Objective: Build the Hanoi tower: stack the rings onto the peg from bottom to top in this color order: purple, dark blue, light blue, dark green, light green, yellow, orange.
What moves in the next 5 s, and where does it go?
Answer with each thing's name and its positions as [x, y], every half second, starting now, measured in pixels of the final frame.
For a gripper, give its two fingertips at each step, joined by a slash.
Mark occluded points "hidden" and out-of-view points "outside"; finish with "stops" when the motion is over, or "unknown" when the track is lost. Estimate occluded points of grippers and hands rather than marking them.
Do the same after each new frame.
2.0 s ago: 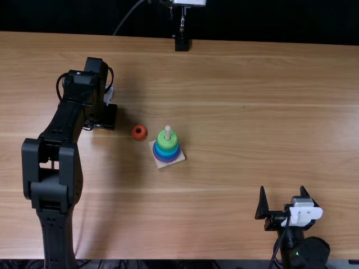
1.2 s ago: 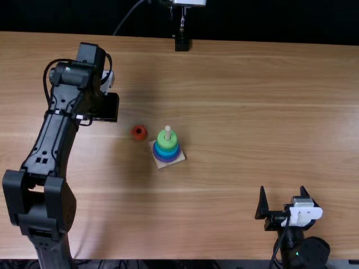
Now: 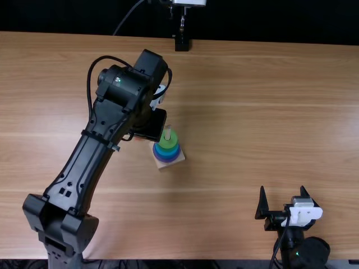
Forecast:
robot's left gripper: [137, 130]/[156, 134] [148, 133]/[167, 137] [152, 128]/[172, 132] [159, 127]/[179, 131] [159, 127]/[178, 131] [157, 133]/[175, 137] [155, 134]/[184, 140] [153, 102]/[188, 105] [122, 106]/[157, 107] [119, 119]/[151, 125] [120, 127]/[151, 133]

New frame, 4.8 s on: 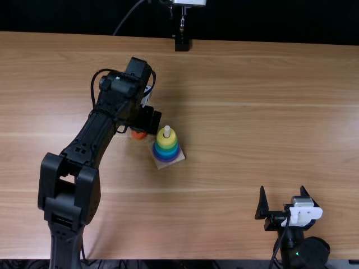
orange ring: [139, 132] [139, 132] [139, 132] [139, 132] [138, 134] [137, 136] [131, 119] [131, 113] hidden hidden hidden
robot's left gripper: [120, 123]/[152, 129] [120, 129]/[151, 135] [121, 131]/[151, 137] [123, 132]/[152, 137] [132, 130]/[146, 132] [130, 133]/[145, 135] [122, 115]/[137, 118] [123, 110]/[140, 114] [136, 111]/[154, 115] [146, 117]/[164, 121] [153, 124]/[170, 128]

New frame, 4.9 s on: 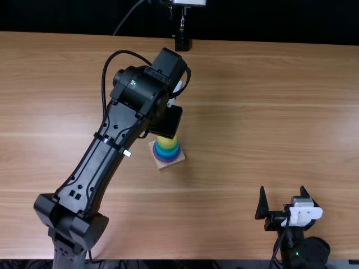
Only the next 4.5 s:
robot's left gripper: [153, 124]/[170, 128] [159, 120]/[176, 125] [159, 124]/[176, 129] [159, 125]/[179, 131] [155, 120]/[186, 129] [125, 79]/[160, 82] [65, 89]/[103, 85] [52, 134]/[91, 131] [58, 174]/[95, 174] [62, 183]/[99, 186]

